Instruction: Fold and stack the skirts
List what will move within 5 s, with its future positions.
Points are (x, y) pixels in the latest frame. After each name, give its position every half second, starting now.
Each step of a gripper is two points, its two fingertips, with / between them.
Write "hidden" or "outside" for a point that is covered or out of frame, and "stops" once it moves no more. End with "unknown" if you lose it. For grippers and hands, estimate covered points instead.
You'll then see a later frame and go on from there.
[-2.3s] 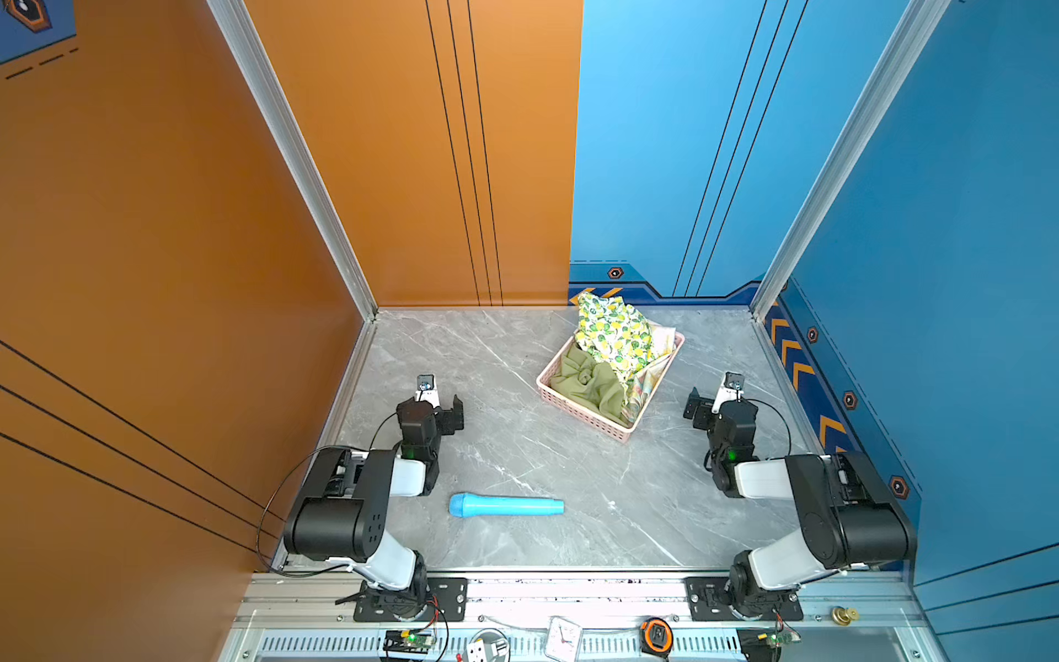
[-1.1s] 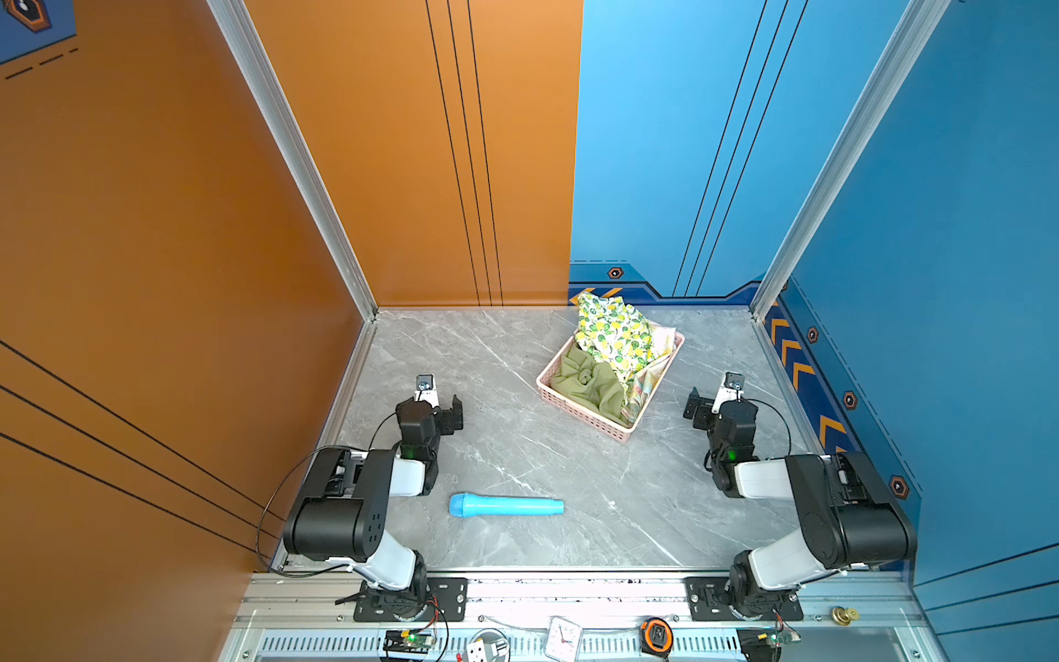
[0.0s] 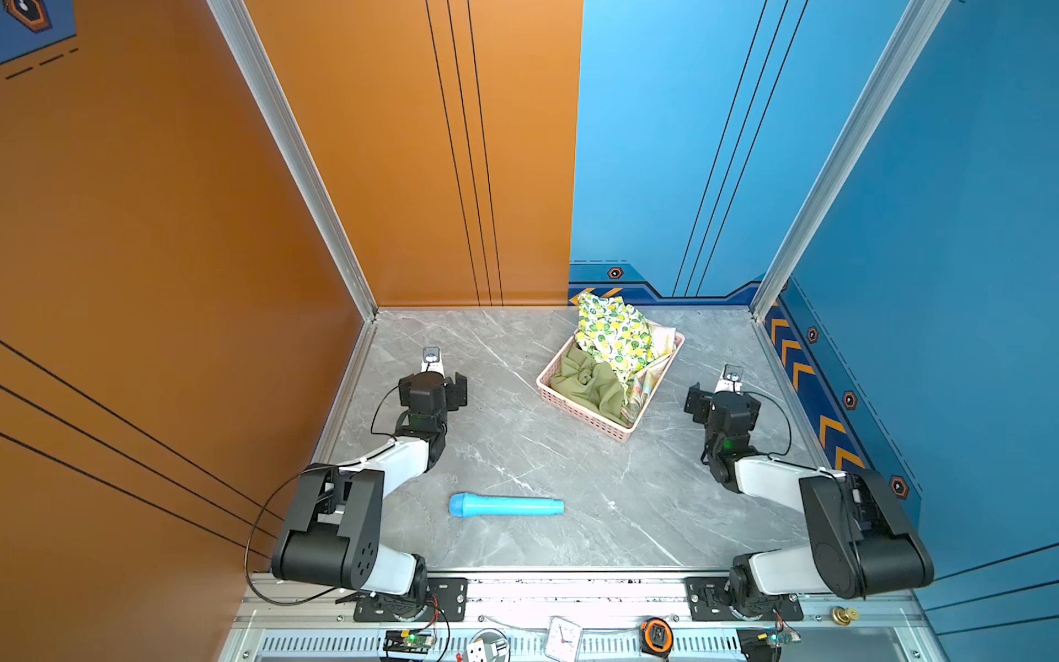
lemon-print skirt: (612, 334) (612, 334) (612, 334) (629, 335) (649, 336) (650, 335) (660, 334) (687, 331) (698, 329) stops
pink plastic basket: (611, 379) (611, 379) (612, 379) (636, 377) (664, 374) (664, 374) (676, 375) (708, 372) (721, 371) stops
olive green skirt: (592, 384) (592, 384) (593, 384) (623, 388) (655, 392) (655, 392) (668, 395) (701, 392) (715, 391) stops
pastel floral skirt: (640, 354) (640, 354) (640, 354) (658, 350) (677, 346) (677, 346) (685, 344) (708, 344) (718, 344) stops
robot's left gripper: (417, 377)/(457, 375) (449, 357)/(489, 358) (501, 364)/(537, 361) (504, 367)/(539, 364) (478, 367)/(514, 364) (467, 377)/(503, 372) stops
robot's right gripper: (700, 384)/(743, 393) (662, 342)/(705, 351) (638, 386)/(675, 388) (685, 381)/(720, 385) (678, 350)/(714, 355) (590, 356)/(624, 348) (620, 374)/(649, 360) (663, 364)/(697, 356) (658, 333)/(696, 328) (638, 325)/(670, 317) (657, 311)/(657, 311)

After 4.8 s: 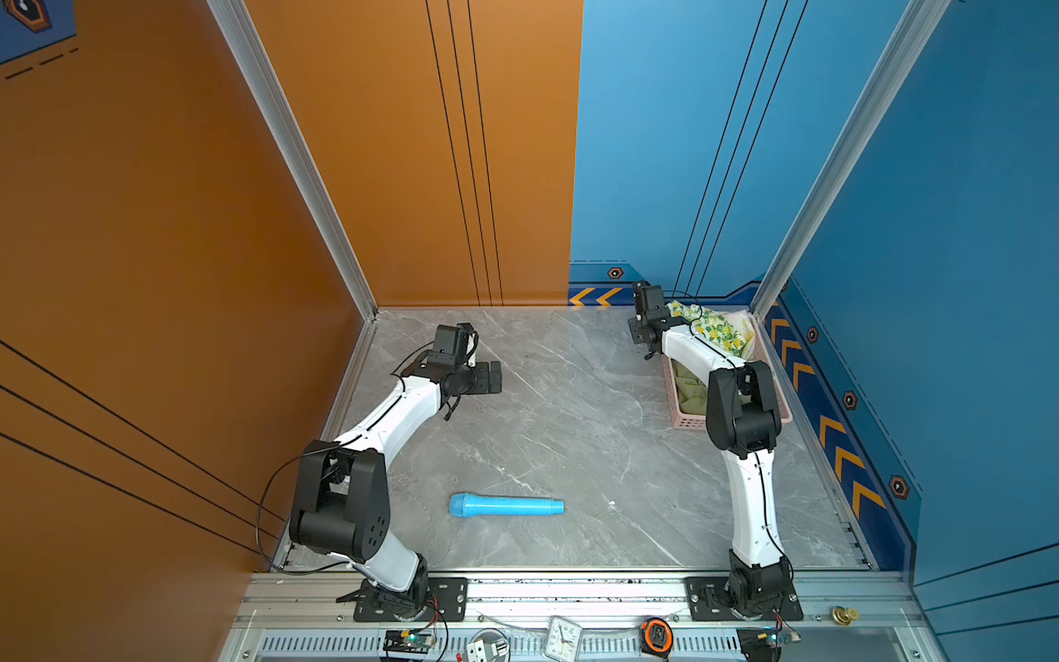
lemon-print skirt: (707, 329) (695, 336) (702, 334) (708, 331) (710, 331) (691, 313) (592, 326) (531, 381) (533, 410) stops
robot's left gripper: (464, 379)/(501, 377) (464, 379)/(501, 377) (464, 379)/(501, 377) (466, 385)/(503, 382) (468, 384)/(505, 381) (455, 376)/(494, 373) (434, 376)/(471, 366) (435, 377)/(473, 367) (451, 391)/(489, 385) (461, 404)/(494, 399) (495, 392)/(496, 392)
robot's right gripper: (648, 323)/(653, 321) (675, 282)/(675, 282) (637, 321)/(667, 299) (645, 333)/(661, 310) (666, 304)/(667, 303) (709, 242)/(710, 242) (599, 217)/(600, 217) (592, 332)/(620, 329) (588, 362)/(622, 358) (585, 374)/(619, 369) (589, 381)/(620, 377)

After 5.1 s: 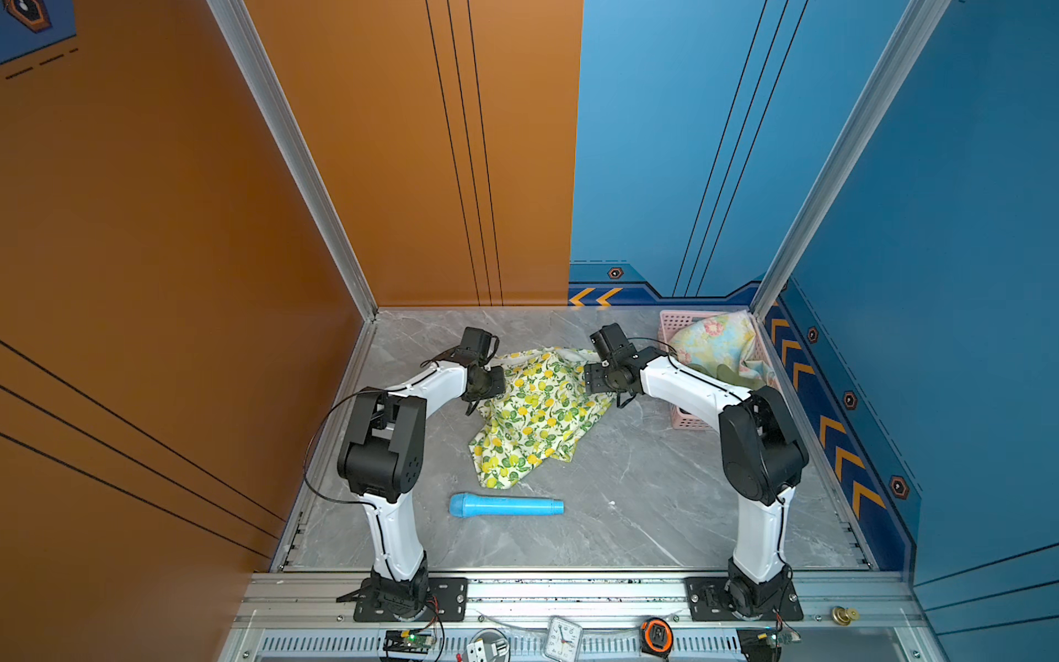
lemon-print skirt: (534, 410) (534, 407) (546, 365) (550, 358) (547, 386) (549, 385) (547, 383) (545, 380) (538, 379) stops
robot's left gripper: (496, 389)/(496, 389) (496, 363)/(496, 363) (482, 323)/(482, 323) (458, 307)/(479, 299) (470, 356)/(498, 348) (498, 431)/(524, 430) (507, 453)/(530, 451) (519, 451)/(520, 451) (482, 427)/(482, 427) (476, 429)/(476, 429) (473, 428)/(473, 428)
robot's right gripper: (590, 380)/(621, 378) (599, 368)/(599, 368) (611, 302)/(612, 302) (600, 269)/(617, 271) (603, 348)/(635, 348) (614, 376)/(645, 378) (611, 375)/(642, 377) (611, 374)/(643, 377) (609, 394)/(634, 395) (607, 419)/(624, 421) (615, 416)/(616, 416)

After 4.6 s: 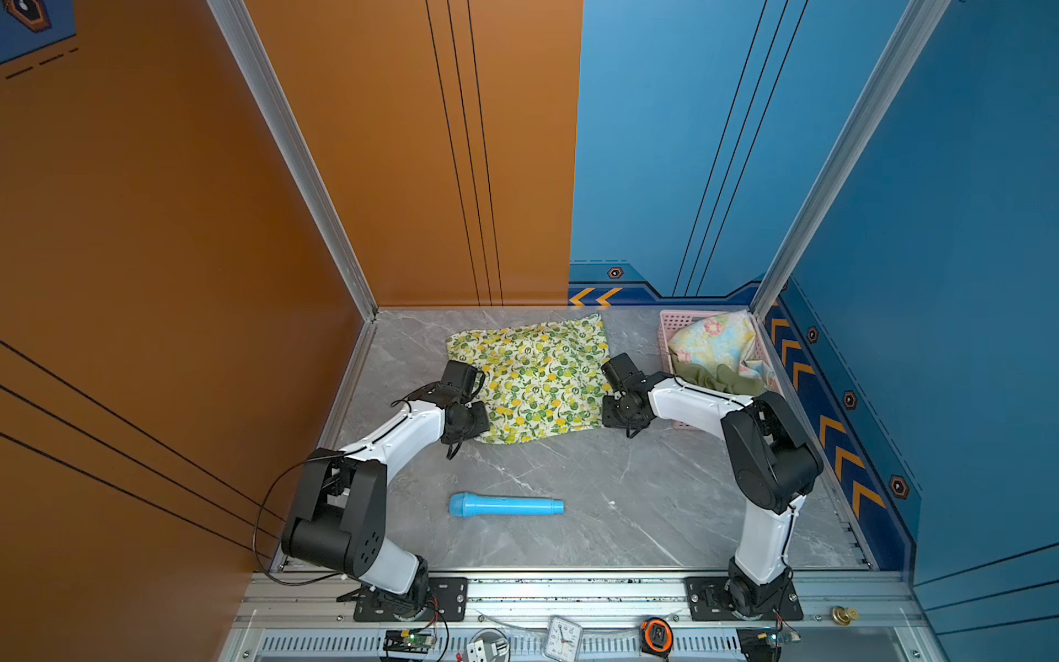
lemon-print skirt: (533, 379) (529, 379) (521, 381) (513, 383) (505, 386) (511, 382) (528, 371) (531, 373) (528, 374) (541, 373) (538, 371)
robot's left gripper: (475, 429)/(476, 429) (473, 429)/(473, 429) (488, 440)/(489, 440) (491, 439)/(492, 439) (489, 442)/(489, 442) (502, 437)/(502, 437) (563, 431)/(591, 435) (493, 407)/(522, 401) (470, 399)/(498, 389) (462, 391)/(490, 381) (463, 378)/(490, 369)
robot's right gripper: (607, 420)/(621, 421) (616, 415)/(617, 415) (627, 402)/(628, 402) (600, 379)/(600, 379) (499, 409)/(501, 409) (575, 369)/(604, 376) (609, 356)/(640, 366) (578, 393)/(608, 397) (578, 415)/(585, 415) (607, 387)/(620, 388) (578, 401)/(605, 400)

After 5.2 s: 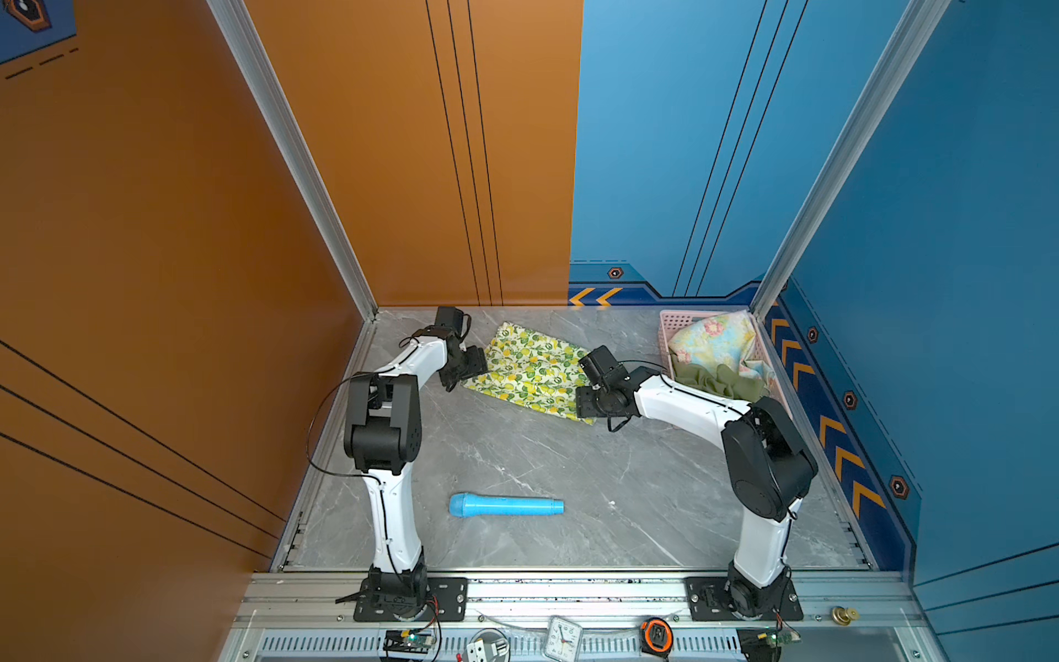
lemon-print skirt: (534, 371) (536, 371) (541, 381) (546, 392) (546, 392) (545, 392) (543, 393) stops
robot's left gripper: (461, 378)/(485, 369) (470, 376)/(479, 371) (478, 405)/(478, 404) (467, 430)/(485, 420) (489, 422)/(504, 412) (503, 416)/(504, 416) (503, 416)/(503, 416) (492, 389)/(492, 389) (467, 366)/(467, 365) (458, 427)/(481, 413) (462, 433)/(481, 421)
robot's right gripper: (579, 405)/(606, 405) (579, 402)/(606, 401) (592, 393)/(619, 395) (603, 388)/(629, 391) (608, 389)/(633, 394) (613, 392)/(637, 398) (615, 385)/(629, 390) (616, 383)/(617, 383) (601, 348)/(601, 348) (596, 390)/(617, 395) (600, 395)/(615, 399)

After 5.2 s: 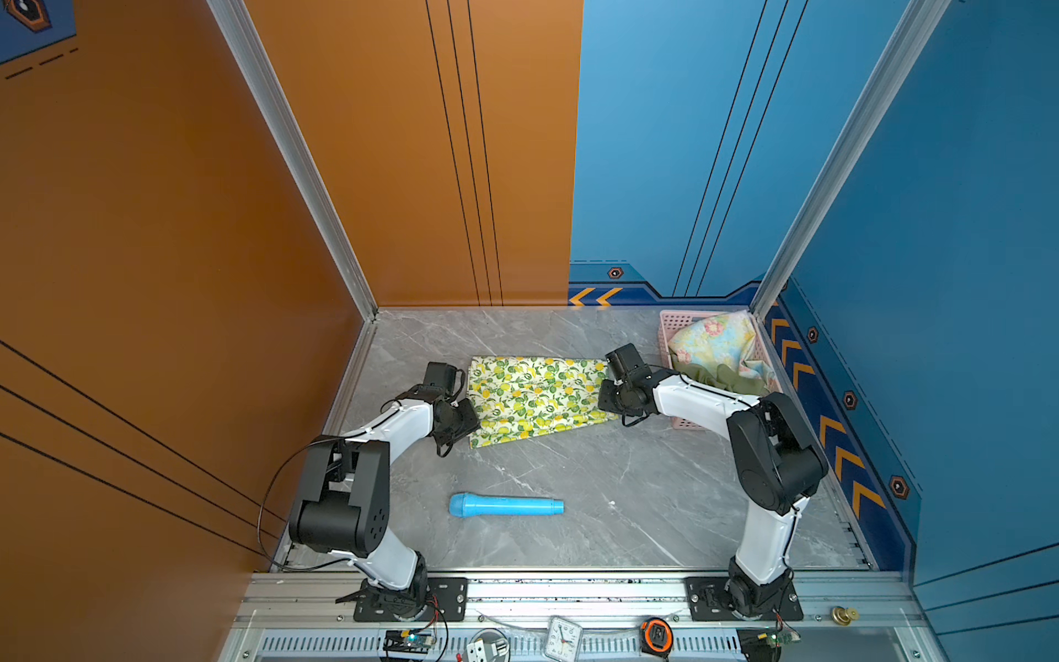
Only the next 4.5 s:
robot's left gripper: (466, 433)/(479, 425) (472, 415)/(472, 415) (479, 411)/(479, 411) (478, 435)/(478, 435) (474, 435)/(474, 435) (461, 445)/(481, 434) (462, 418)/(483, 407) (467, 417)/(482, 410) (474, 413)/(478, 412) (482, 412)/(482, 412)

